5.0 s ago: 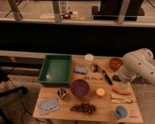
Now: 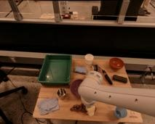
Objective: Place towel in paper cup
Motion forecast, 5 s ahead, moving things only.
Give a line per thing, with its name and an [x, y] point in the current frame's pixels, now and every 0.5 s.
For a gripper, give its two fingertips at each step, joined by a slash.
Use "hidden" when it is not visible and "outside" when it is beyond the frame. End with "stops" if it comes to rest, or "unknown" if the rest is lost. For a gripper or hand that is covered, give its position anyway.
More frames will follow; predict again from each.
robot's right gripper: [90, 114]/[81, 95] [86, 115]/[77, 96] [84, 116]/[74, 97] [80, 117]/[71, 99] [76, 118]/[67, 100] [74, 118]/[64, 100] [64, 121]/[55, 102] [54, 121]/[44, 103] [49, 120]/[38, 103] [45, 119]/[34, 104] [45, 118]/[35, 104]

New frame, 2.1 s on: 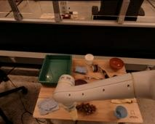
light blue towel: [48, 106] [48, 106] [48, 106] [48, 106] [48, 106] [48, 106] [48, 106] [49, 106] [50, 106] [51, 106] [51, 106]
robot's right gripper: [74, 118]/[65, 100] [73, 118]/[63, 101] [62, 121]/[52, 102] [53, 121]/[43, 103] [47, 120]/[36, 103] [45, 119]/[34, 104] [45, 118]/[35, 104] [46, 117]/[35, 104] [45, 115]/[36, 105] [43, 113]/[37, 105] [44, 113]/[37, 105]

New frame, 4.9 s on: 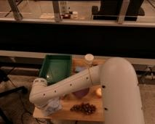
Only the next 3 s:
light blue towel: [51, 106] [51, 106] [51, 106] [51, 105] [51, 104] [52, 101] [59, 98]
robot's right gripper: [43, 113]/[36, 105] [44, 115]/[38, 107] [42, 112]/[40, 110] [42, 111]/[41, 110] [42, 109]/[41, 108] [43, 105]/[42, 104] [51, 102]/[50, 100]

